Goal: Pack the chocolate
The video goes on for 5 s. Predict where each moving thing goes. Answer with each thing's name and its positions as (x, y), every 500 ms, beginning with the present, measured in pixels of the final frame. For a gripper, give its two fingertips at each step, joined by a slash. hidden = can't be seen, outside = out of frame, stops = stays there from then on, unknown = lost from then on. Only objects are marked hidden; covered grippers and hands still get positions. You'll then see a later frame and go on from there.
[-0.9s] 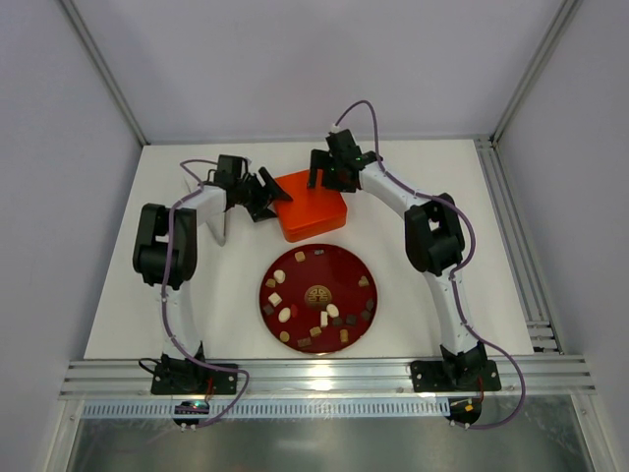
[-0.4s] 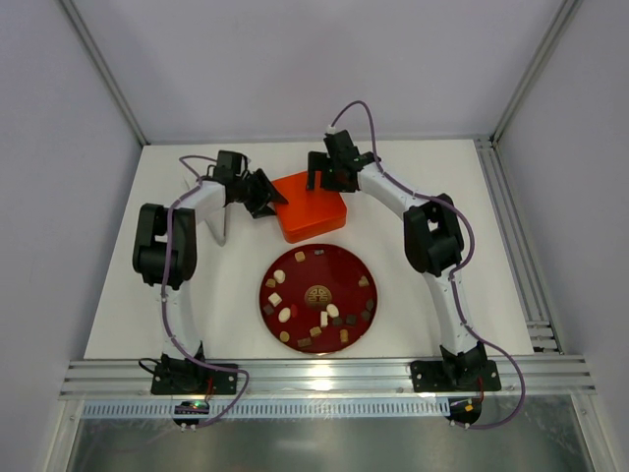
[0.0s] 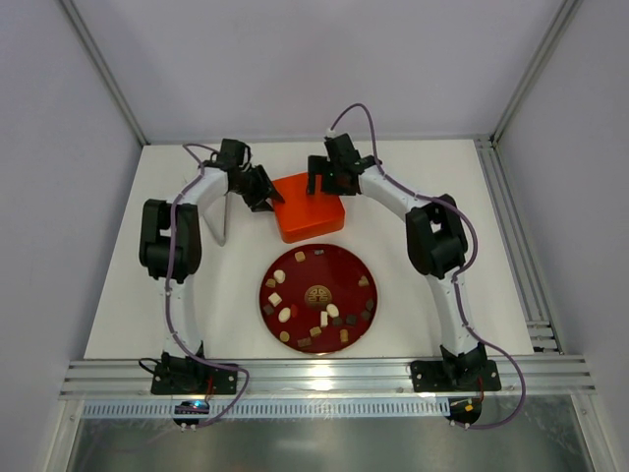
robot's left gripper: (276, 209)/(284, 202) (273, 205)/(279, 201) (274, 204)/(279, 200) (274, 203)/(279, 200) (273, 204)/(279, 200) (267, 209)/(282, 200) (264, 228)/(280, 219) (271, 234)/(277, 231) (271, 235)/(277, 233) (272, 235)/(280, 233) (272, 233)/(283, 229)
robot's right gripper: (306, 192)/(333, 193) (312, 209)/(336, 209) (322, 223)/(339, 223) (328, 223)/(340, 223) (331, 225)/(340, 224) (333, 224)/(340, 223) (326, 221)/(337, 220) (326, 222)/(336, 222) (329, 223)/(337, 223) (335, 232)/(344, 232) (337, 229)/(346, 230)

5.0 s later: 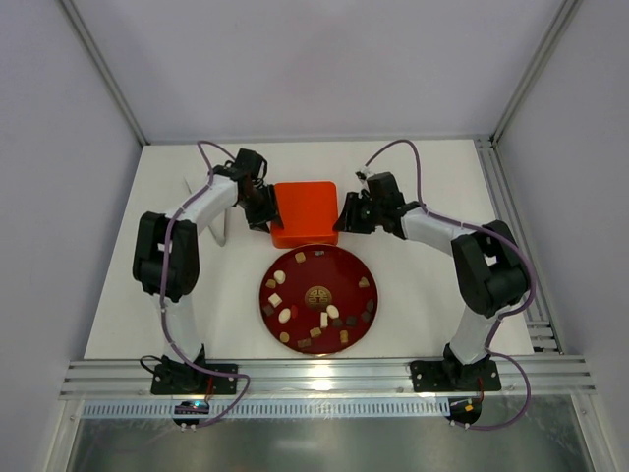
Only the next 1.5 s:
robot's left gripper: (272, 233)/(283, 230) (267, 232)/(284, 227) (252, 209)/(278, 203) (234, 210)/(262, 204)
robot's right gripper: (337, 229)/(345, 230) (341, 226)/(352, 228) (346, 196)/(368, 198) (375, 186)/(407, 187)

